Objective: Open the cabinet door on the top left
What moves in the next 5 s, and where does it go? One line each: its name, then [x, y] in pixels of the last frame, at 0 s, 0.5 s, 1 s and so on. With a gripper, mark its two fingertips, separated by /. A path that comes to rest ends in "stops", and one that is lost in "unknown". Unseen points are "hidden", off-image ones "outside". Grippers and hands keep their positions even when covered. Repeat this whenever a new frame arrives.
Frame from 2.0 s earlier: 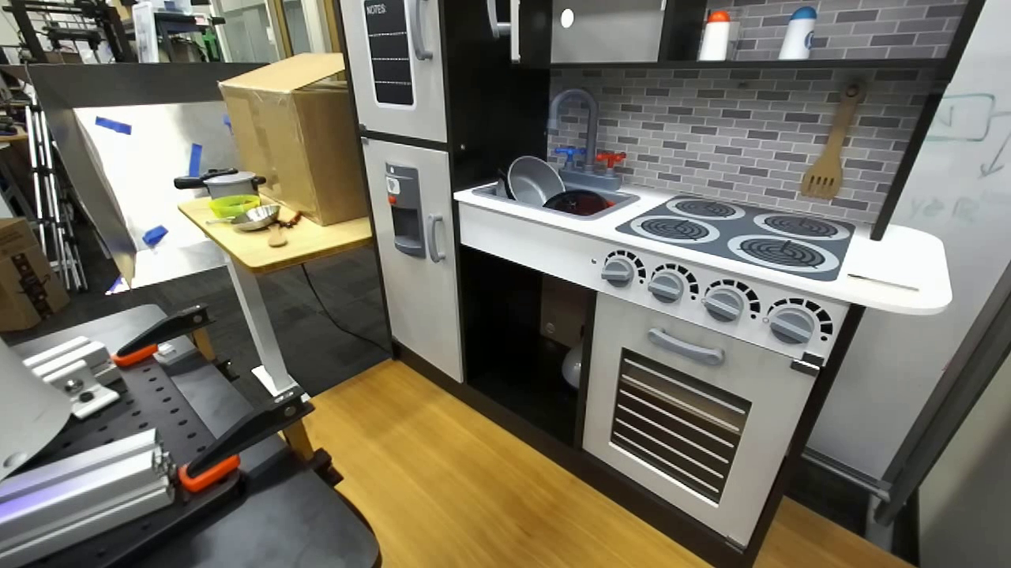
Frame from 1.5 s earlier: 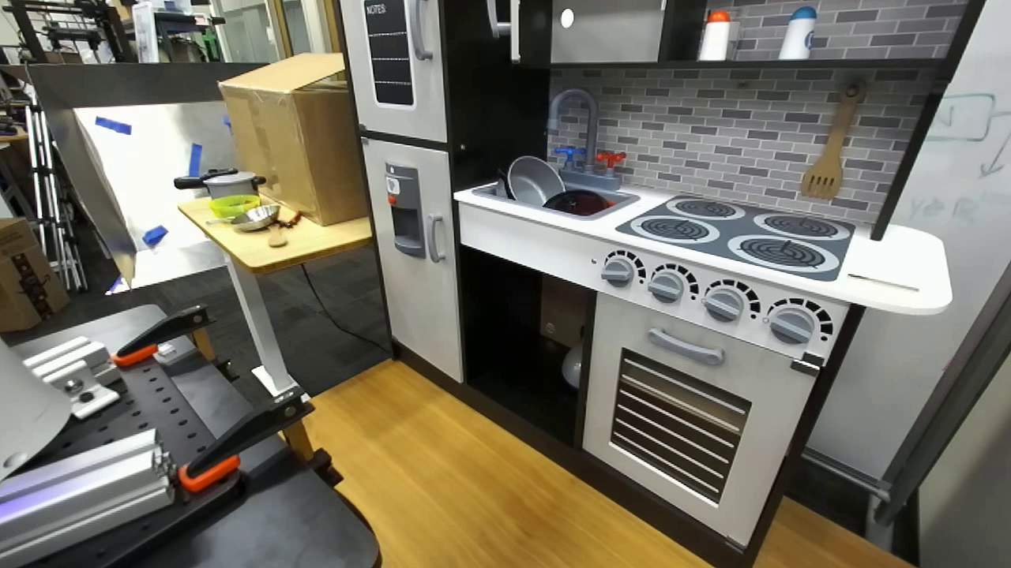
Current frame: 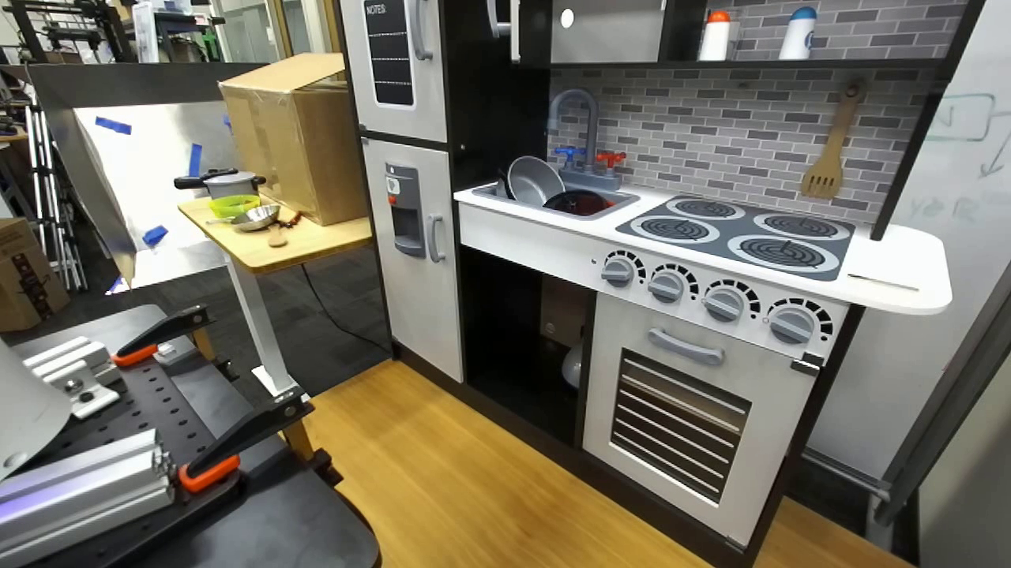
black robot gripper: outside outside outside [376, 7]/[409, 7] [381, 22]/[414, 22] [394, 20]/[428, 19] [401, 22]/[432, 20] [404, 26]/[430, 25] [409, 28]/[429, 28] stops

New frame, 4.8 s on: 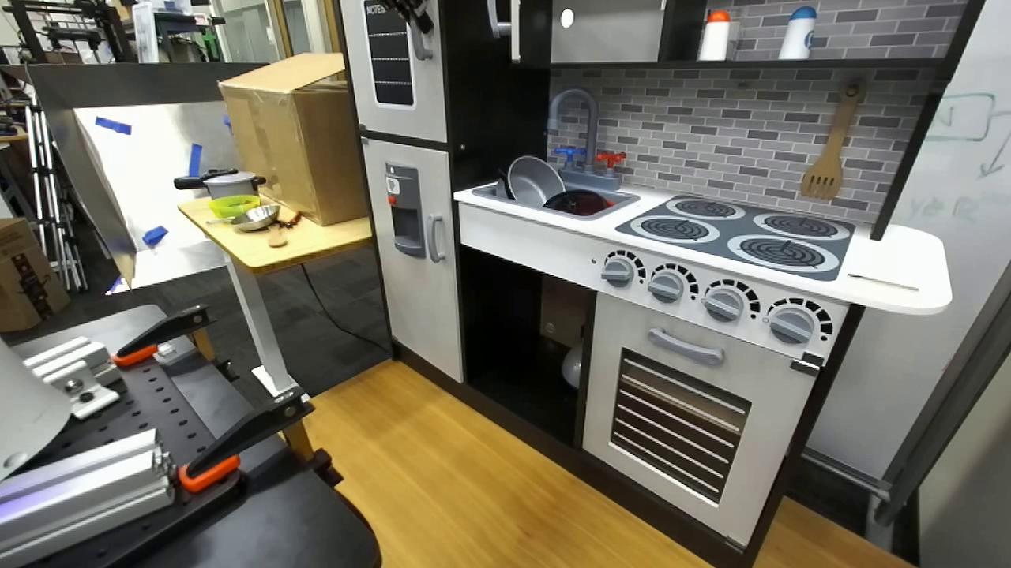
grey cabinet door with notes chalkboard: [397, 65] [388, 66] [358, 67] [328, 68] [301, 67] [286, 66] stops
black robot gripper: [419, 28]/[428, 28] [401, 28]/[410, 28] [342, 25]/[350, 26] [285, 24]/[291, 25] [236, 23]/[243, 25] [212, 22]/[218, 24] outside outside outside outside outside

